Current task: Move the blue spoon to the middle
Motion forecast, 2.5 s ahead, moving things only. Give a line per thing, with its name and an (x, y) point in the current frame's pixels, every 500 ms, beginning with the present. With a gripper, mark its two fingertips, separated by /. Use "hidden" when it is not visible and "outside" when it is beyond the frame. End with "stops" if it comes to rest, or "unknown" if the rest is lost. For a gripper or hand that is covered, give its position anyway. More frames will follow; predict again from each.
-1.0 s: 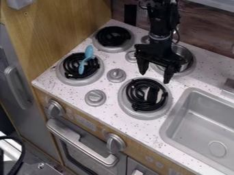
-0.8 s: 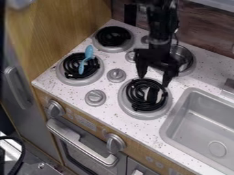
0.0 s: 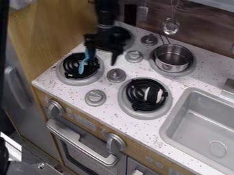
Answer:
blue spoon: (86, 59) (86, 59) (86, 59) (98, 56) (115, 61) (126, 67)
black robot gripper: (91, 60)/(113, 65) (76, 62)/(97, 65) (75, 67)/(91, 68) (92, 62)/(98, 63) (109, 67)/(115, 68) (120, 73)/(125, 74)

